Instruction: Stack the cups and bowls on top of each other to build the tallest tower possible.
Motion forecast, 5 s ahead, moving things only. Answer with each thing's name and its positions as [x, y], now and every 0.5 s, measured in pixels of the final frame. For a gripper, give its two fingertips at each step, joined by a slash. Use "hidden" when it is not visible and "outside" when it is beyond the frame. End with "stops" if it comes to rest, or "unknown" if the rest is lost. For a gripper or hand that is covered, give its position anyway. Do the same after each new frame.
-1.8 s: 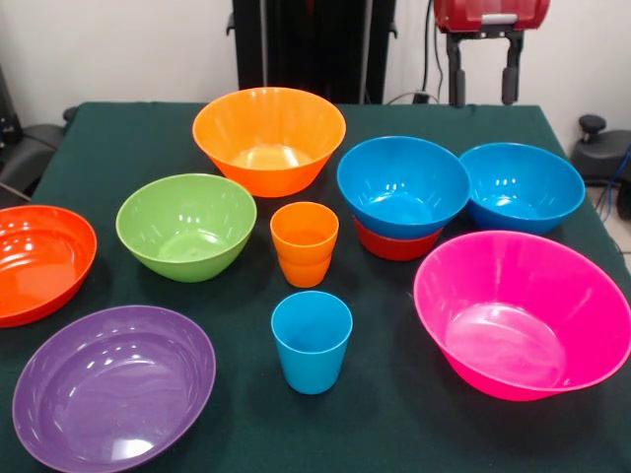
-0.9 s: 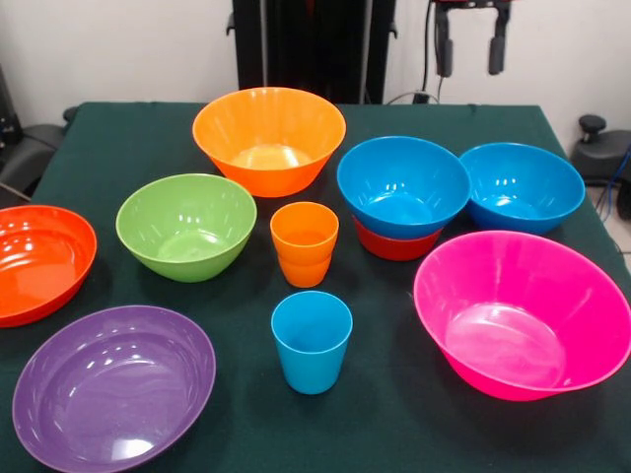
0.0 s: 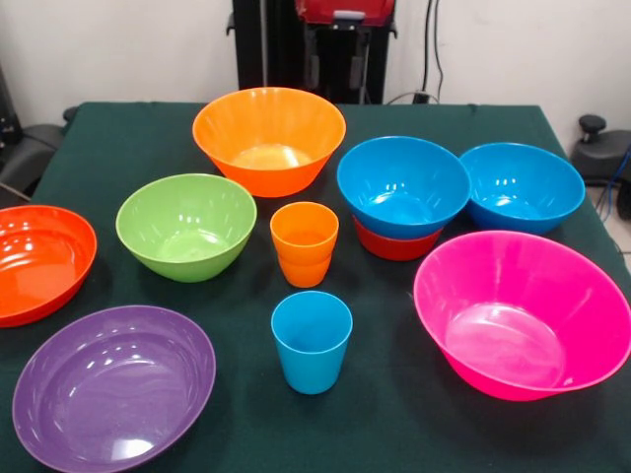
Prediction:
gripper: [364, 86]/[330, 86] [340, 93]/[310, 94] [333, 97]/[305, 99] [325, 108]/[298, 110] [332, 118]/[305, 120] [323, 115]/[294, 117] [316, 106]/[286, 106] [344, 107]/[316, 108] [356, 107]/[329, 109] [340, 105]/[314, 106] [344, 109]/[319, 112]

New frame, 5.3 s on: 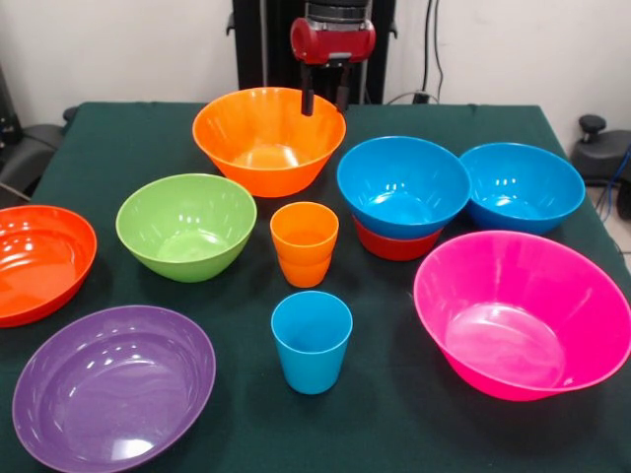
gripper: [343, 112]/[318, 114] [338, 113]/[313, 115] [347, 120]/[322, 122] [337, 119]/[311, 120] [321, 113]/[292, 112] [332, 109]/[304, 109] [352, 109]/[325, 109] [359, 112]/[333, 113] [349, 114]/[323, 114] [343, 117]/[318, 118] [343, 122]/[318, 123]

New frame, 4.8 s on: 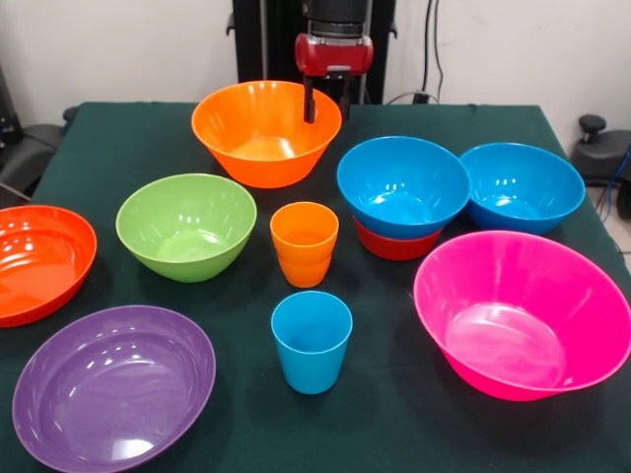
large orange bowl: [267, 132] [267, 132] [268, 130] [266, 122] [256, 89] [261, 59] [302, 48] [354, 67] [380, 97] [389, 117] [394, 126]
gripper: [344, 121]/[319, 122] [341, 122]/[316, 123] [330, 118]/[310, 119] [320, 113]/[320, 113] [326, 92]/[326, 92] [326, 44]/[326, 44] [383, 31]/[383, 31] [435, 49]/[435, 49] [459, 86]/[459, 86] [465, 112]/[465, 112] [464, 120]/[464, 120]

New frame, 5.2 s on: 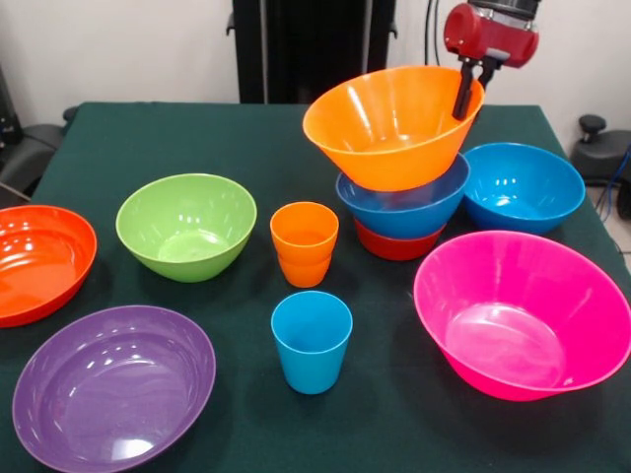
large orange bowl: [394, 126] [414, 127] [418, 130] [409, 134] [398, 141] [394, 148] [393, 150] [400, 152] stops
gripper: [470, 120]/[470, 120] [492, 118]/[492, 118] [502, 121]/[502, 121] [489, 124]/[489, 124] [478, 134]/[478, 134] [468, 143]/[468, 143] [466, 144]/[466, 144] [483, 147]/[456, 141] [513, 127]/[483, 120] [525, 96]/[489, 89] [430, 117]/[387, 113]

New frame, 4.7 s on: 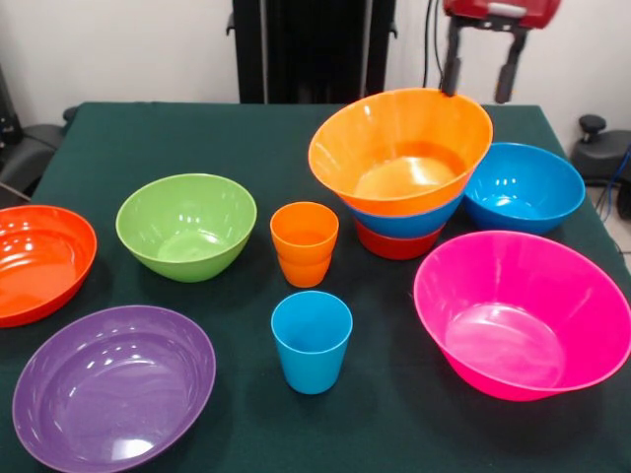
gripper: [507, 100]/[468, 94] [390, 134]/[347, 131] [393, 167]/[352, 170] [466, 157]/[425, 164] [469, 194]/[424, 202] [440, 261]/[393, 269] [409, 305]/[366, 314] [392, 301]/[352, 312] [380, 296]/[342, 308] [374, 305]/[337, 317] [368, 312]/[332, 323]

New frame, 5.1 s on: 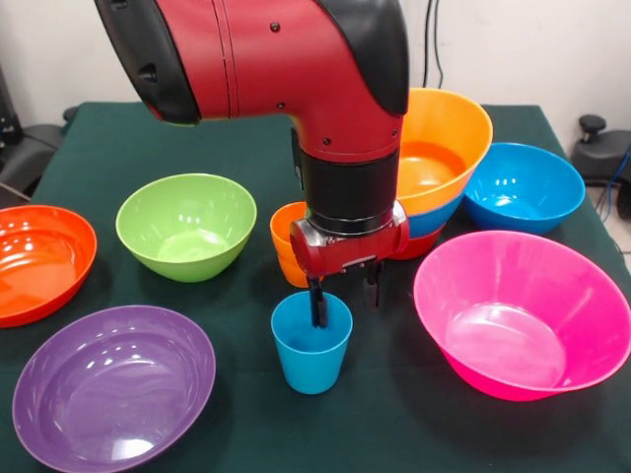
blue cup: [312, 341] [312, 341] [312, 341] [312, 341] [312, 341] [312, 341] [312, 339] [312, 335] [310, 326] [302, 303] [296, 248]
gripper: [369, 312]/[332, 324] [368, 313]/[332, 324] [355, 315]/[319, 326] [351, 320]/[316, 332] [357, 324]/[322, 336] [363, 328]/[329, 341] [364, 327]/[333, 339] [354, 326]/[323, 338] [335, 330]/[328, 332] [330, 328]/[330, 328] [330, 262]/[330, 262]

